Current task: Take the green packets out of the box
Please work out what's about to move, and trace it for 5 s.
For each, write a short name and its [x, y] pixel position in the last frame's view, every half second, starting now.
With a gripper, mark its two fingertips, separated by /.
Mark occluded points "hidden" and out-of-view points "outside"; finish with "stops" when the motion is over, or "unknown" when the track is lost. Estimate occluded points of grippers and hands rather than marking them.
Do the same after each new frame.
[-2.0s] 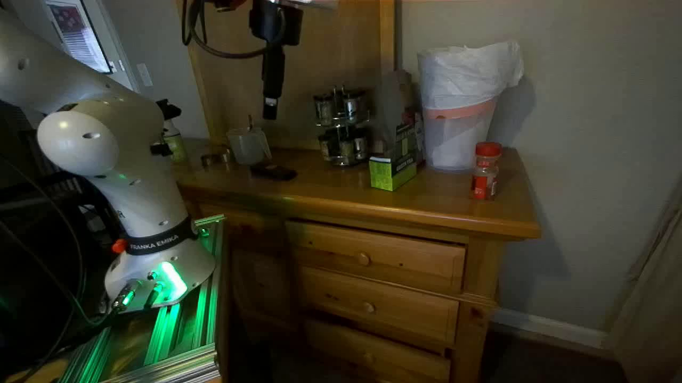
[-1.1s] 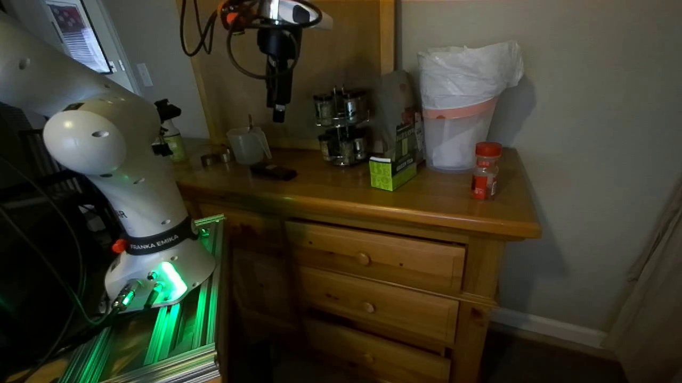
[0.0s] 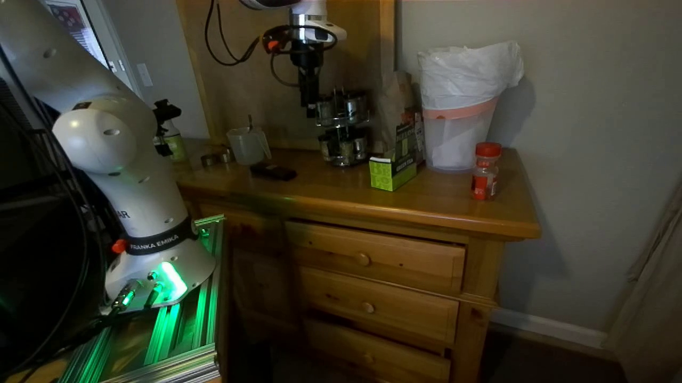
gripper: [312, 117]/[307, 108] [334, 125]/[339, 113] [347, 128]/[356, 114] [359, 140]/[371, 127] [375, 147]/[386, 134] [388, 147]/[395, 134] [389, 158]/[398, 147] [392, 164]/[401, 153] [395, 171]/[399, 165] [400, 166]/[400, 166] [402, 140]/[402, 140]

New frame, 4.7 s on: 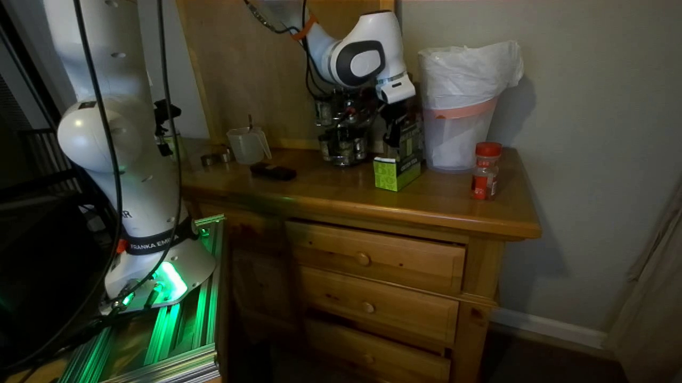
green packets: hidden hidden hidden hidden hidden hidden hidden hidden hidden [404, 146] [382, 145]
gripper: [403, 156]/[403, 156] [393, 138]/[394, 137] [380, 156]/[387, 149] [398, 150]/[408, 135] [398, 159]/[408, 145] [394, 171]/[403, 158] [398, 175]/[405, 165] [403, 169]/[405, 167] [410, 161]/[410, 161] [408, 132]/[408, 132] [393, 106]/[393, 105]

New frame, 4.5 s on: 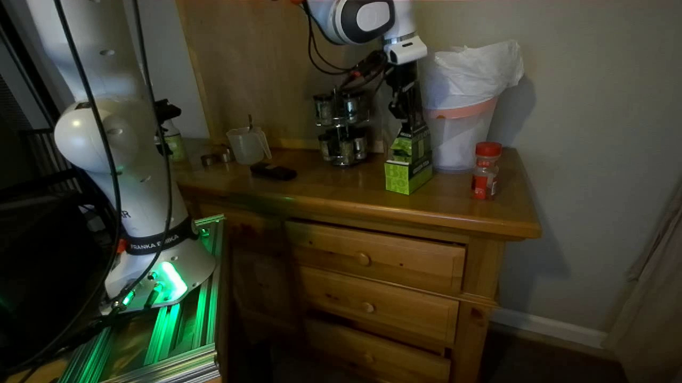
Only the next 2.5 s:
green packets: [404, 146] [380, 145] [356, 144] [332, 145] [326, 169] [339, 168]
gripper: [408, 130]/[408, 130] [391, 104]/[391, 104] [358, 105]/[358, 105] [334, 135]/[334, 134] [326, 161]/[328, 159] [336, 155]/[346, 145]

